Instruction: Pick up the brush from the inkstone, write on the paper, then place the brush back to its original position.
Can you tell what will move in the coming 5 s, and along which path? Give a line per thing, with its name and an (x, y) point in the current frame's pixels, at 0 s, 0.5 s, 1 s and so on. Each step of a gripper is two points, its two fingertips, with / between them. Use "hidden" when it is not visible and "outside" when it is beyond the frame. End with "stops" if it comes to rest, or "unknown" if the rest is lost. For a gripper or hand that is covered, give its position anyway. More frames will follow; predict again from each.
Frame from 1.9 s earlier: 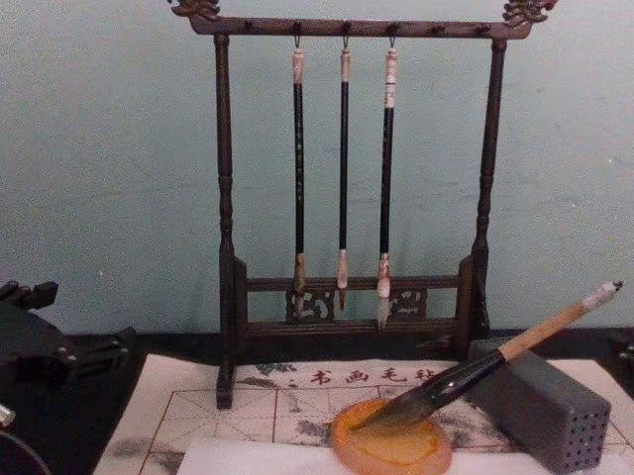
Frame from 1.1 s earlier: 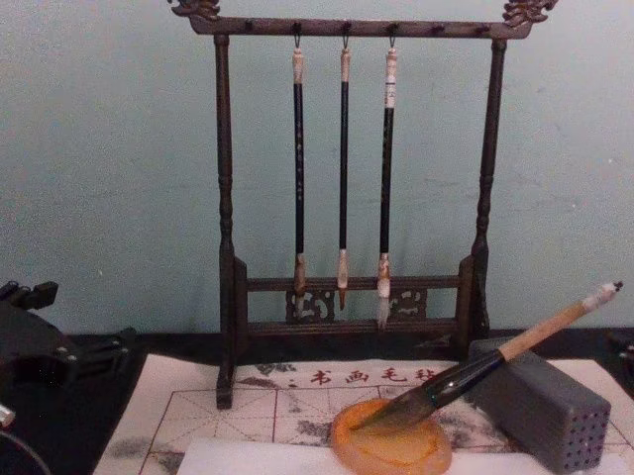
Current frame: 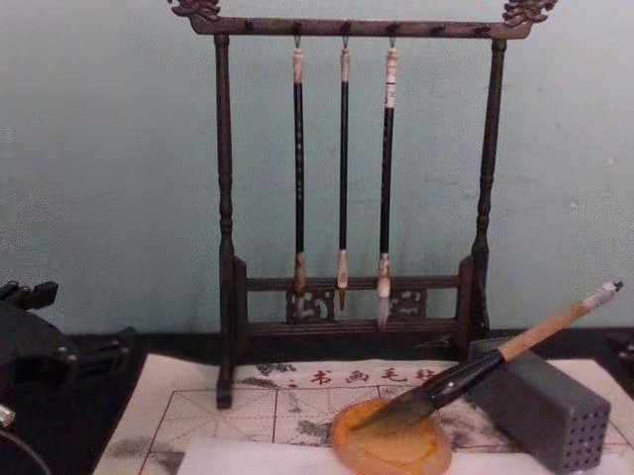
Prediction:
robot's right gripper: (615, 338)/outside (615, 338)/outside (613, 331)/outside (597, 320)/outside (593, 305)/outside (572, 292)/(613, 352) (551, 287)/(591, 345) (537, 285)/(578, 341) (530, 284)/(571, 339) (532, 286)/(570, 337) (540, 297)/(561, 325)

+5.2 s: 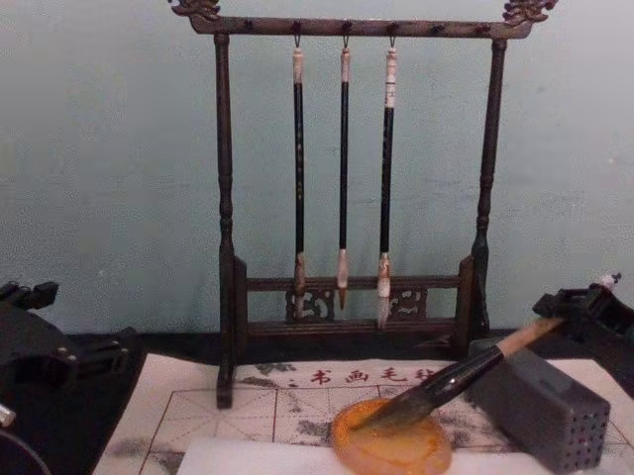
large calligraphy brush with wooden handle: (482, 359) (482, 358) (487, 350) (484, 313) (487, 279) (483, 270) (478, 277) (484, 274) (501, 254) (521, 231) (579, 271)
robot's right gripper: (546, 303)/(558, 320) (548, 306)/(557, 318) (550, 292)/(559, 303) (537, 240)/(546, 250) (524, 196)/(535, 202) (504, 190)/(516, 193) (496, 201)/(509, 204) (503, 197)/(516, 200) (518, 177)/(531, 180) (548, 145)/(562, 148) (613, 143)/(627, 145)

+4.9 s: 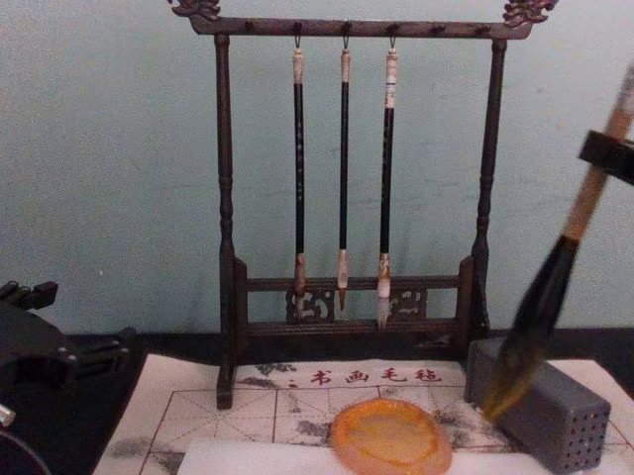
large calligraphy brush with wooden handle: (568, 241) (622, 391) hidden hidden hidden hidden hidden hidden hidden hidden hidden
robot's right gripper: (596, 141)/(610, 143) outside outside outside outside outside outside outside outside outside outside

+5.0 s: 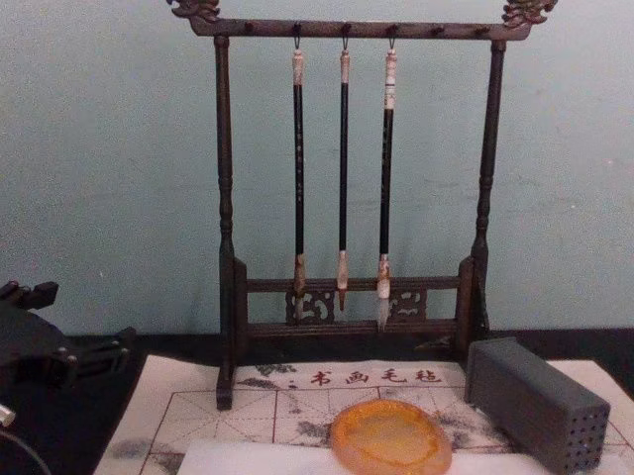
large calligraphy brush with wooden handle: hidden hidden (626, 289) (572, 275) (525, 282) (495, 305) (476, 328) (470, 338) (468, 345) (465, 351) (466, 353)
robot's right gripper: outside outside outside (623, 162)/(632, 172) (581, 201)/(587, 214) (550, 243)/(556, 256) (535, 261)/(541, 274) (527, 275)/(533, 287) (522, 282)/(529, 295) (522, 288)/(529, 301) (525, 293)/(532, 306)

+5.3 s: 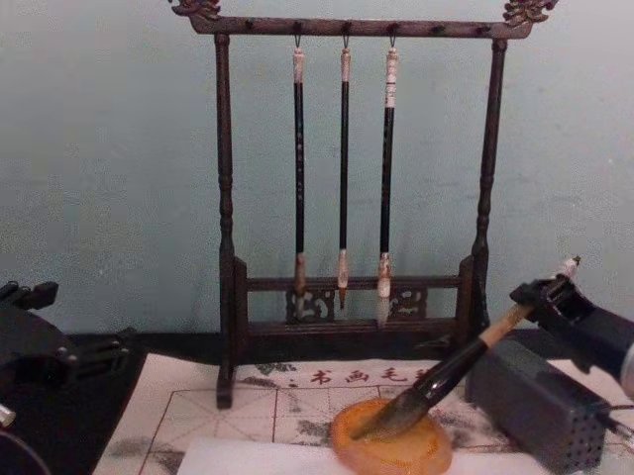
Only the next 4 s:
robot's right gripper: (525, 293)/(532, 306) (516, 280)/(537, 315) (510, 268)/(545, 328) (525, 278)/(560, 339) (566, 295)/(605, 359) (560, 336)/(632, 350) (543, 384)/(624, 356) stops

